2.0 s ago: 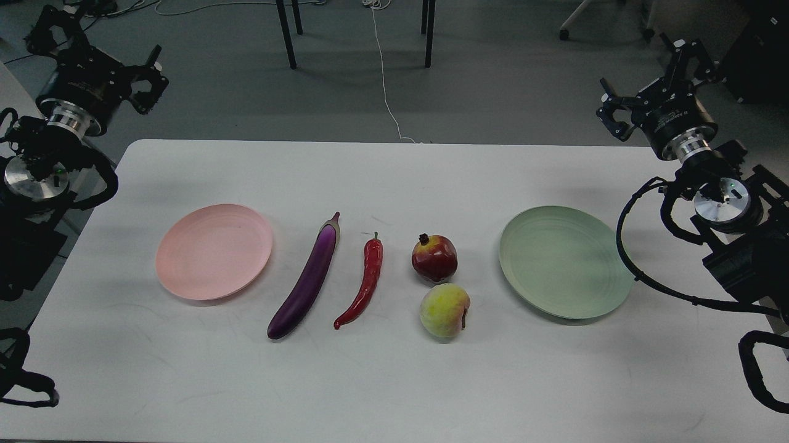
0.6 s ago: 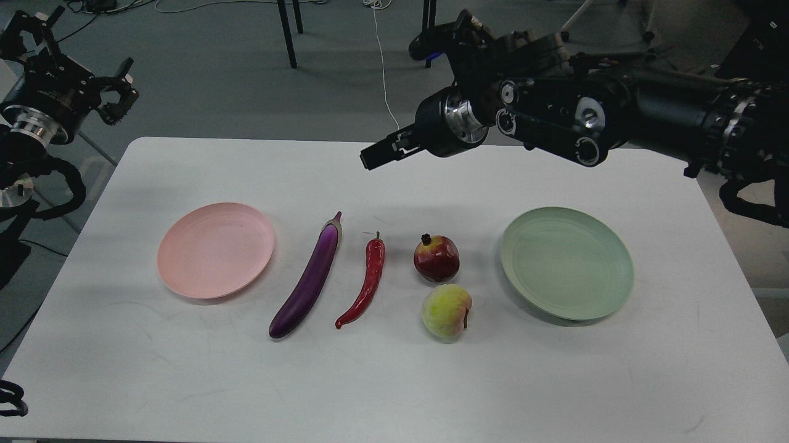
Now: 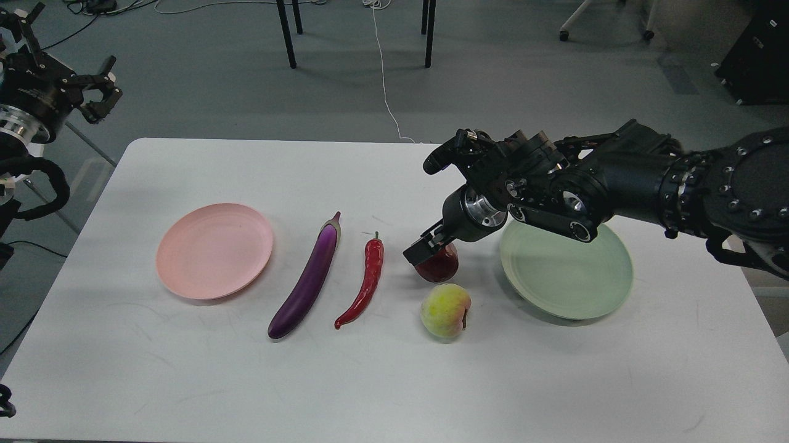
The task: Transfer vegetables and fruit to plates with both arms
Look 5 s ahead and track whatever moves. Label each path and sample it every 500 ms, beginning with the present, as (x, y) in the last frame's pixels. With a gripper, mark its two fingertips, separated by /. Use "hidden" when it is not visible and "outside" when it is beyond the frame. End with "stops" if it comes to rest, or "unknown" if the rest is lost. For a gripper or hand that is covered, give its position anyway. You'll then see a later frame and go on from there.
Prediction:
dark red pomegranate: (434, 258) (434, 261) (450, 228) (564, 235) (556, 230) (552, 226) hidden hidden (550, 221) stops
yellow-green peach: (445, 311) (445, 311) (445, 311) (445, 311) (445, 311) (445, 311) (445, 311) (447, 311) (452, 282) (530, 265) (552, 270)
robot's left gripper: (45, 5)/(112, 52) (43, 5)/(110, 52) (35, 2)/(103, 49) (35, 2)/(103, 49) outside/(101, 42) outside/(94, 40) outside/(80, 41) outside/(69, 40) outside/(60, 38) stops
robot's right gripper: (413, 257)/(446, 231) (427, 266)/(446, 251) (449, 229)/(469, 214) (554, 232)/(582, 221) (555, 229)/(594, 215) (457, 227)/(492, 205) (413, 299)/(442, 268) (432, 312)/(455, 281) (433, 287)/(450, 264) (524, 259)/(546, 239) (538, 274)/(569, 244)

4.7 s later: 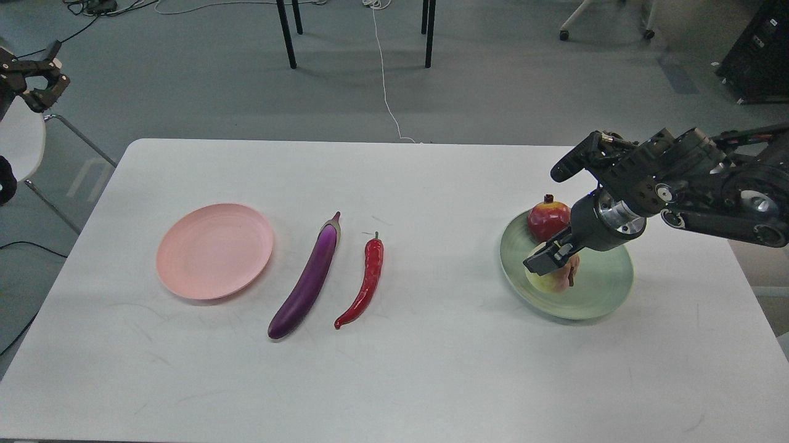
purple eggplant: (308, 279) (308, 279) (308, 279) (308, 279) (308, 279) (308, 279) (308, 279) (309, 261) (273, 230) (207, 240) (203, 255)
robot's left gripper: outside/(57, 37) outside/(57, 38) outside/(121, 56) (296, 128)/(260, 133) (368, 248)/(335, 215) (348, 279)/(320, 252) (342, 280)/(314, 256) (332, 275)/(323, 266) (268, 193)/(255, 186) (230, 242)/(212, 231) (238, 251)/(202, 232)
robot's right gripper: (537, 269)/(562, 245) (538, 264)/(571, 236) (522, 86)/(561, 97) outside/(614, 40) (718, 36)/(665, 85) (701, 53)/(650, 100) (692, 51)/(641, 98) (693, 50)/(642, 97) (711, 43)/(658, 91) (706, 41)/(653, 89) (702, 44)/(650, 93)

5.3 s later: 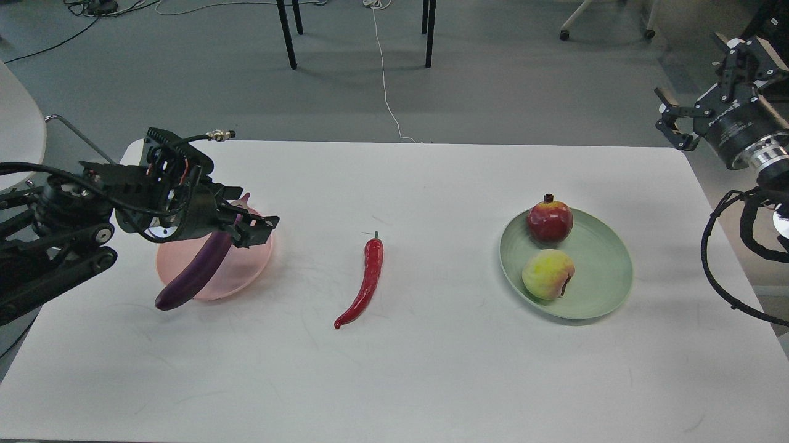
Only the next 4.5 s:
red chili pepper: (365, 283) (365, 283) (364, 281) (358, 273) (337, 242) (279, 205) (236, 236) (232, 248) (243, 258) (243, 258)
robot's left gripper: (278, 229)/(244, 204) (392, 274)/(363, 240) (382, 288)/(355, 256) (369, 290)/(355, 273) (377, 268)/(374, 264) (262, 214)/(255, 210) (249, 249)/(235, 239) (249, 258)/(217, 238) (258, 226)/(215, 209) (240, 56)/(243, 110)
robot's right gripper: (717, 39)/(664, 89) (781, 67)/(721, 114) (787, 69)/(726, 116) (788, 67)/(727, 114) outside/(729, 114) (787, 61)/(725, 108) outside/(729, 107) (788, 58)/(726, 107) outside/(735, 85) outside/(769, 48)

